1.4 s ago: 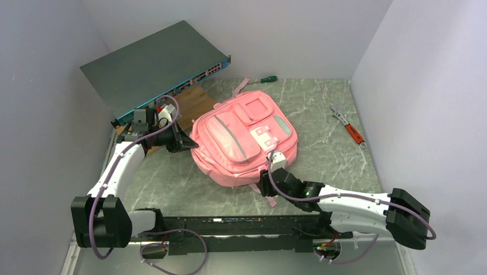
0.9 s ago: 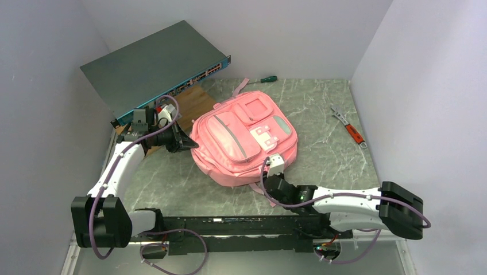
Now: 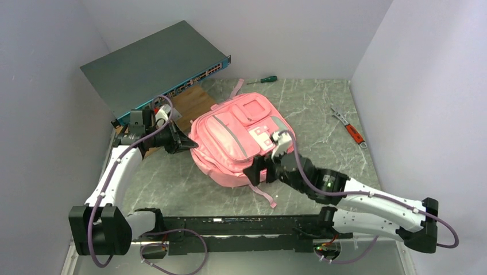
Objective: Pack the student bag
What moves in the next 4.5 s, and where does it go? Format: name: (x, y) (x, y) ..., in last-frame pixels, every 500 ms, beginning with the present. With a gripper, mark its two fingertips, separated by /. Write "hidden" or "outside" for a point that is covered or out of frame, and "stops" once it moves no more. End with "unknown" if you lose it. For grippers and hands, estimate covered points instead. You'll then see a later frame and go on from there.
pink backpack: (242, 139) (233, 137) (229, 134) (249, 127) (266, 109) (272, 96) (277, 93) stops
robot's left gripper: (196, 145)/(197, 145) (196, 129)/(196, 129) (199, 119)/(199, 119) (195, 118)/(202, 115) (197, 121)/(204, 121) (201, 128)/(208, 126) (204, 132)/(211, 130) (208, 133)/(215, 132) (183, 113)/(199, 121) (123, 114)/(150, 125)
robot's right gripper: (244, 169)/(263, 160) (195, 159)/(218, 141) (210, 140)/(222, 129) (249, 110)/(253, 109) (270, 69)/(275, 68) (288, 49)/(293, 49) (288, 53)/(308, 57) (276, 46)/(305, 44) (316, 72)/(346, 71) (377, 108)/(406, 109)

